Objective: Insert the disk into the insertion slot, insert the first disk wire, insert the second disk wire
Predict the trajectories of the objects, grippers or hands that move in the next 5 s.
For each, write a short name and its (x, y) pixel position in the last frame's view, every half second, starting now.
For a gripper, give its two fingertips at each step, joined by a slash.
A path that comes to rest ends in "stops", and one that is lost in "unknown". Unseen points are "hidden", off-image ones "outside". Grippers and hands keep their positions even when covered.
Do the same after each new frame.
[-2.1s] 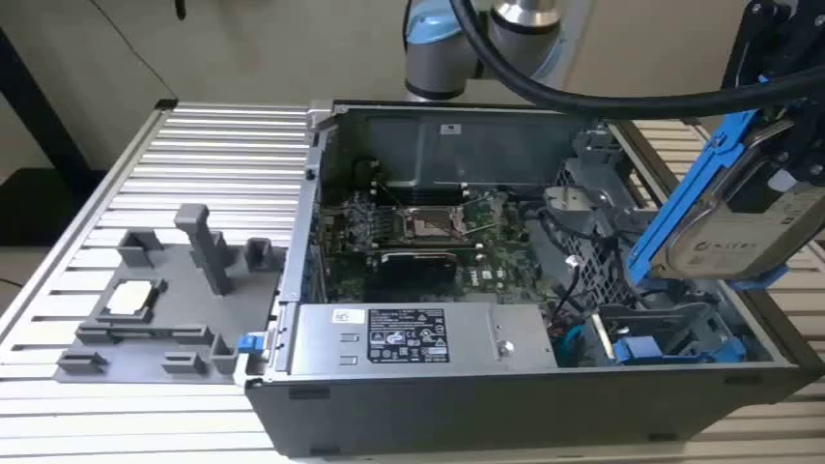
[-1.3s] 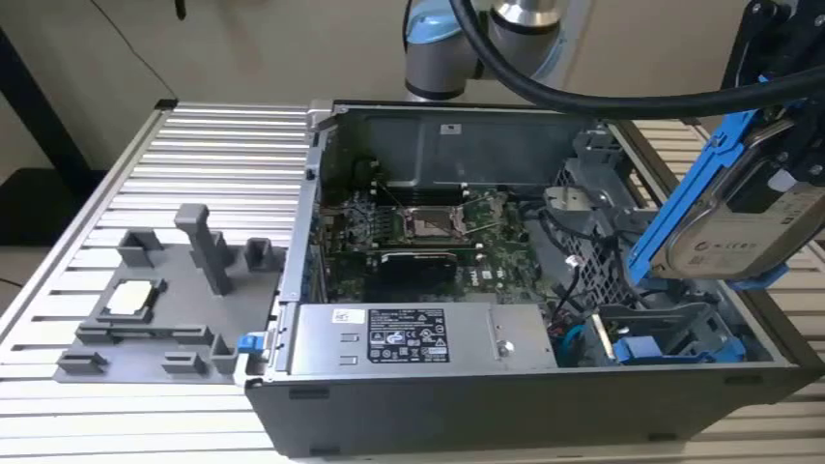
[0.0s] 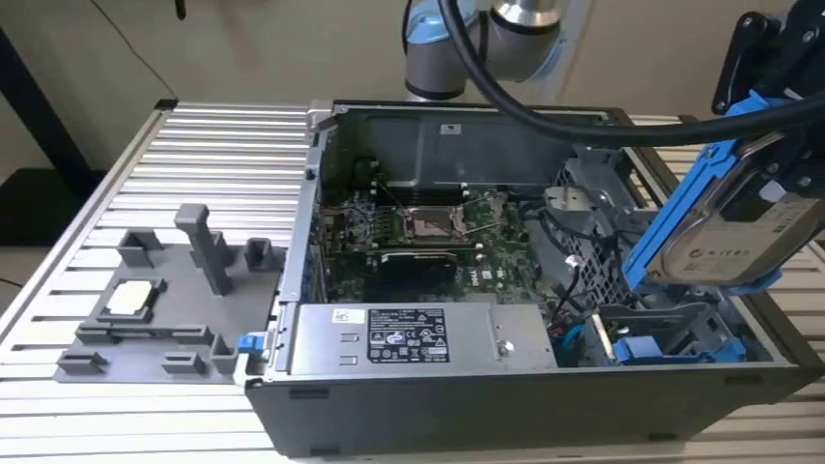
hard disk in blue caddy: (741, 206) (737, 211) (733, 215) (728, 219) (724, 224) (719, 229) (715, 234) (711, 238) (708, 242) (704, 245) (702, 248)
gripper: (714, 192)/(734, 216) (711, 197)/(730, 220) (707, 202)/(726, 226) (703, 207)/(721, 230) (699, 212)/(717, 235) (696, 216)/(714, 239) (692, 221)/(709, 244) (688, 225)/(705, 249) (686, 228)/(703, 252) (684, 232)/(700, 255) (681, 235)/(697, 258)

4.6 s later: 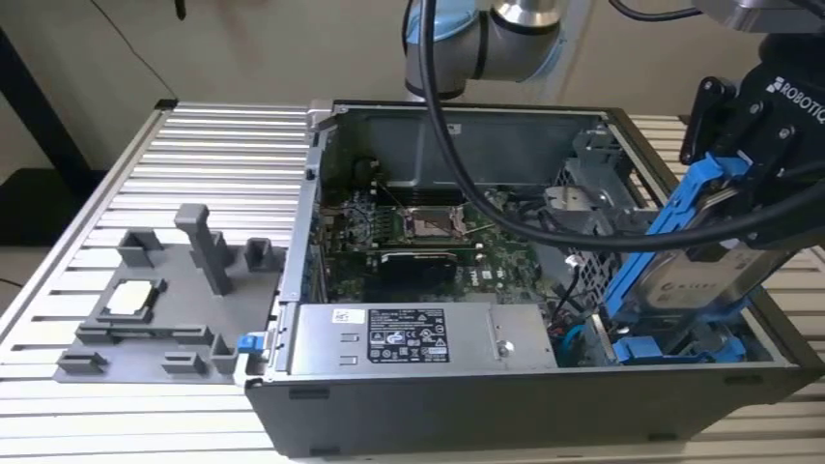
hard disk in blue caddy: (704, 246) (702, 248) (700, 251) (698, 254) (697, 257) (696, 259) (695, 262) (693, 264) (691, 270) (688, 275) (686, 281)
gripper: (683, 232)/(699, 256) (680, 235)/(697, 259) (677, 235)/(692, 258) (678, 238)/(693, 261) (679, 241)/(694, 265) (676, 246)/(691, 269) (676, 247)/(691, 271) (677, 250)/(692, 273) (676, 254)/(691, 278) (671, 260)/(686, 283) (666, 267)/(679, 290)

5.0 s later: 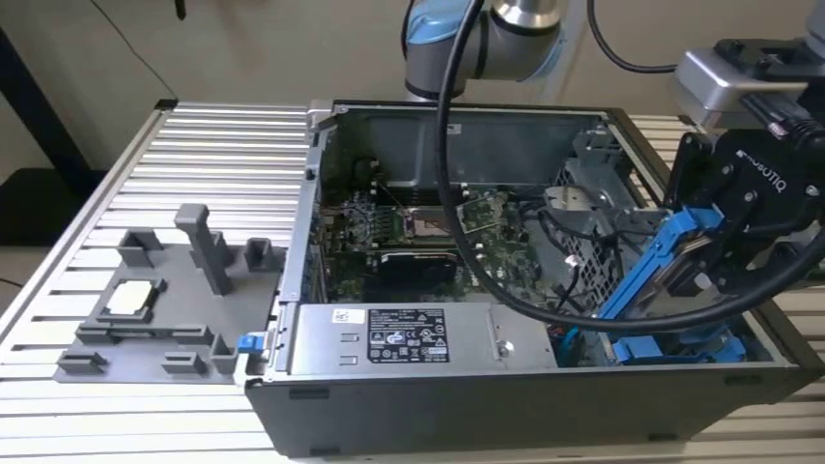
hard disk in blue caddy: (686, 281) (683, 287) (680, 292) (677, 298) (665, 326) (660, 338) stops
gripper: (666, 267)/(679, 290) (660, 274)/(673, 297) (655, 280)/(668, 303) (653, 283)/(665, 306) (652, 282)/(666, 306) (651, 278)/(668, 308) (659, 267)/(677, 298) (669, 257)/(688, 288) (672, 251)/(690, 282) (678, 239)/(695, 270) (694, 236)/(712, 267)

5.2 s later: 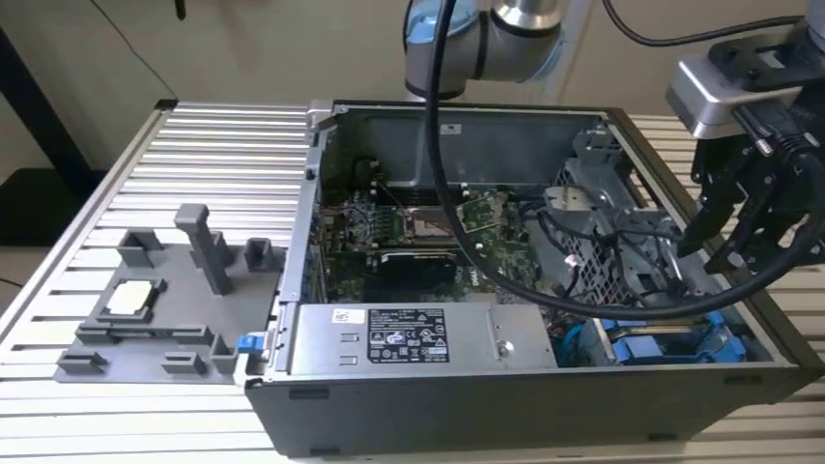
gripper: (698, 235)/(717, 265) (698, 231)/(718, 260) (687, 229)/(707, 258) (682, 228)/(701, 256) (679, 227)/(698, 255) (678, 228)/(697, 256) (678, 228)/(698, 256) (679, 228)/(698, 256) (679, 228)/(698, 256) (681, 232)/(695, 253) (685, 238)/(691, 247)

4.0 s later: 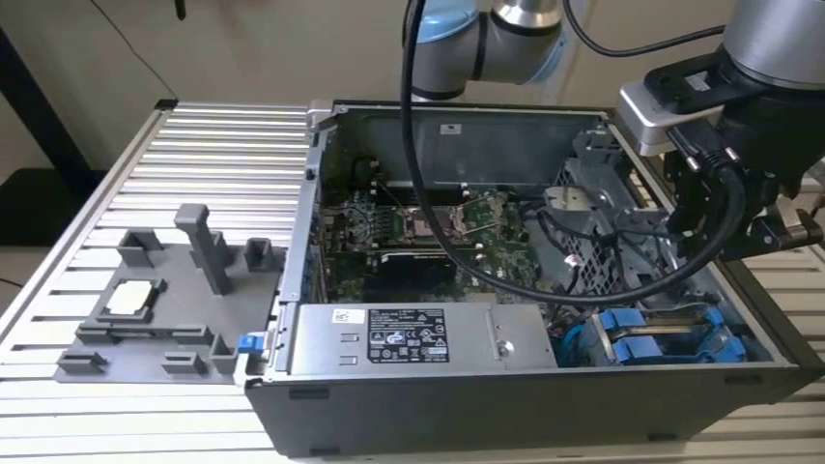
gripper: (679, 228)/(698, 256) (681, 232)/(695, 253) (685, 238)/(691, 247) (685, 238)/(691, 247) (687, 240)/(693, 249) (693, 245)/(699, 254) (696, 249)/(702, 258) (696, 252)/(703, 261) (695, 255)/(701, 264) (691, 259)/(697, 267) (691, 265)/(697, 274)

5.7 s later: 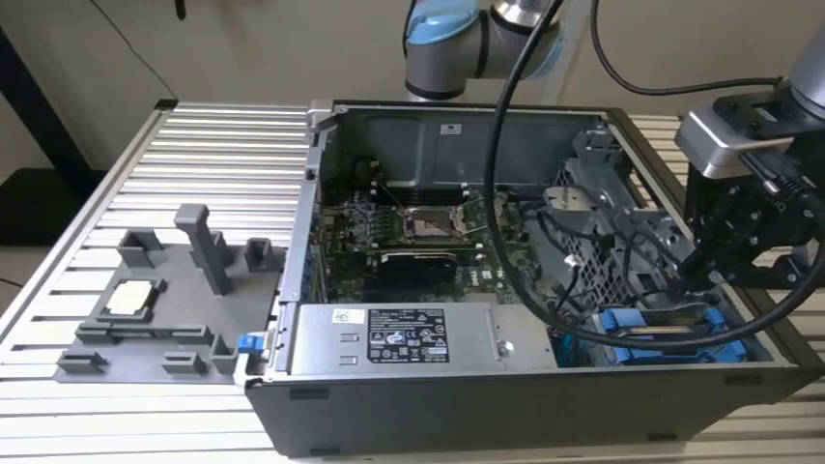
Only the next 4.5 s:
gripper: (690, 274)/(696, 283) (689, 279)/(695, 288) (688, 285)/(694, 294) (686, 288)/(692, 297) (686, 291)/(692, 300) (685, 294)/(691, 303) stops

